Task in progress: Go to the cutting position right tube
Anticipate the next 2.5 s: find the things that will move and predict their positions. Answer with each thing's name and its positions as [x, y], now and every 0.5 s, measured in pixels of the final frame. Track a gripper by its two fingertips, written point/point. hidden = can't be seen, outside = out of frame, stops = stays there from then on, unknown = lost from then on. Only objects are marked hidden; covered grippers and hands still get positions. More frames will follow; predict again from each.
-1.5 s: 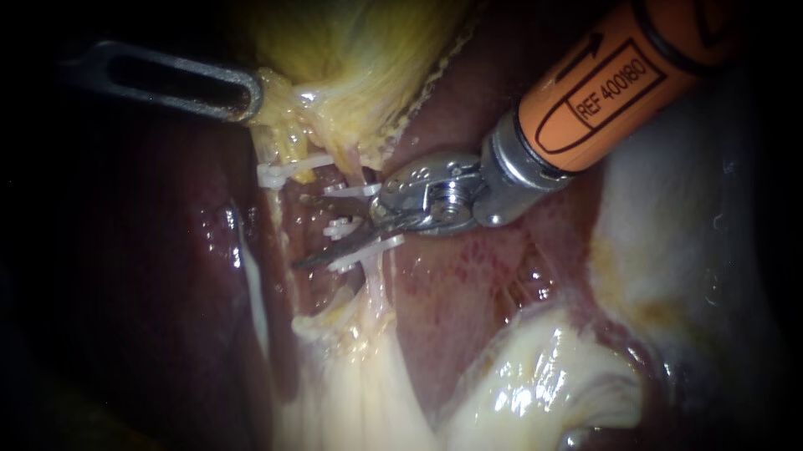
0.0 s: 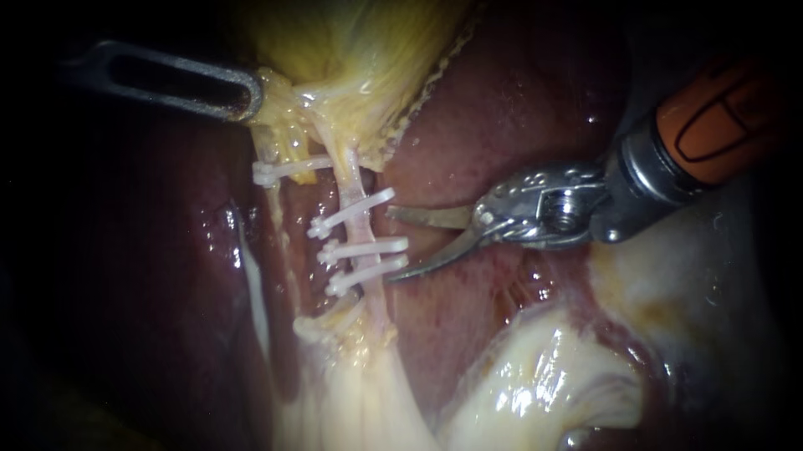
white surgical clip: [351, 213] [351, 213] [349, 214] [344, 214] [338, 226] [336, 223]
white surgical clip: [363, 249] [363, 249] [360, 250] [356, 251] [349, 267] [350, 267]
white surgical clip: [366, 274] [366, 274] [365, 274] [361, 275] [355, 293] [355, 293]
pale pink tissue tube: [360, 241] [360, 241] [359, 241] [354, 242] [345, 249] [344, 251]
right gripper: [386, 279]/[386, 213] [352, 252]/[373, 206] [318, 255]/[337, 208] [289, 257]/[296, 213] [284, 288]/[270, 237] [286, 292]/[252, 238]

